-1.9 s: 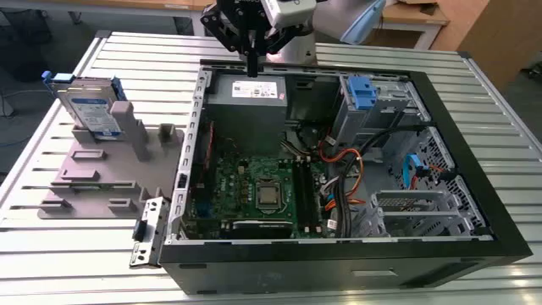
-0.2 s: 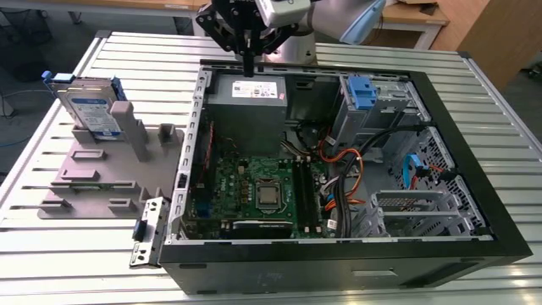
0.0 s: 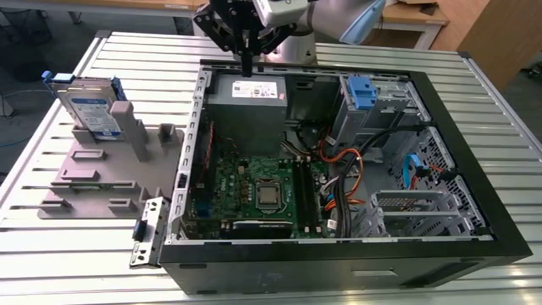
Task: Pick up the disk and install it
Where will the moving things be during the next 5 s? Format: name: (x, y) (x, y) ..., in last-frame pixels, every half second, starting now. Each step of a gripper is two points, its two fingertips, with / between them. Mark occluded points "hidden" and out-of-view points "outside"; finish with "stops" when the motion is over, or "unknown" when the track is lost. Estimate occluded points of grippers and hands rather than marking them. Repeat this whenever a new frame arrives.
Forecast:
gripper: (251, 75)/(250, 75) (248, 75)/(247, 75) (247, 75)/(247, 75) (245, 74)/(245, 74) (244, 74)/(243, 74) (243, 74)/(242, 74) (241, 74)/(241, 74) (239, 74)/(239, 74) stops

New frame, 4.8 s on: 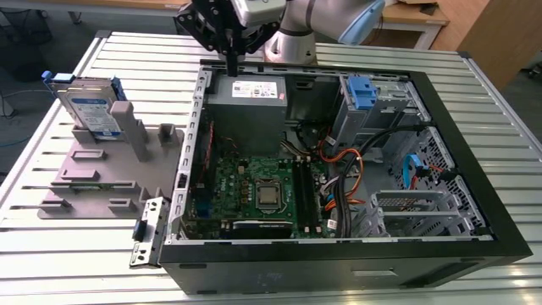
gripper: (237, 74)/(236, 74) (235, 74)/(235, 74) (233, 74)/(233, 74) (231, 74)/(231, 74) (228, 74)/(228, 74) (226, 74)/(225, 74) (223, 74)/(222, 74) (220, 74)/(219, 74) stops

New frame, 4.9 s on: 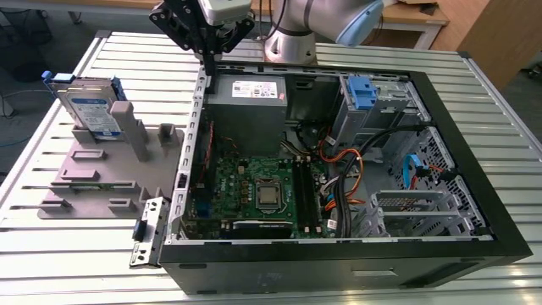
gripper: (216, 74)/(215, 74) (215, 74)/(214, 74) (213, 74)/(213, 74) (212, 74)/(211, 74) (209, 74)/(209, 74) (206, 74)/(206, 74) (204, 74)/(204, 74) (202, 74)/(202, 74) (200, 74)/(200, 74) (198, 74)/(198, 74) (195, 74)/(195, 74)

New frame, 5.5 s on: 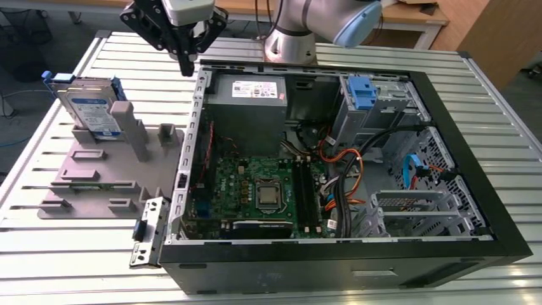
gripper: (192, 74)/(192, 74) (190, 74)/(189, 74) (187, 74)/(187, 74) (184, 74)/(184, 74) (181, 74)/(180, 74) (177, 74)/(176, 74) (171, 74)/(171, 74) (166, 74)/(165, 74) (161, 74)/(160, 74) (156, 74)/(155, 74) (150, 74)/(149, 74)

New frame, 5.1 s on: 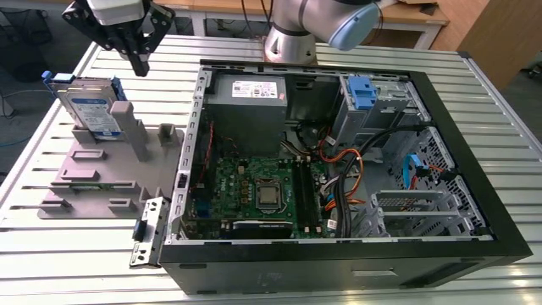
gripper: (148, 74)/(148, 74) (142, 74)/(141, 74) (137, 74)/(136, 74) (130, 74)/(130, 74) (123, 74)/(123, 74) (116, 74)/(116, 74) (108, 74)/(108, 74) (101, 74)/(100, 74) (93, 74)/(93, 74) (86, 74)/(85, 74) (79, 74)/(78, 74)

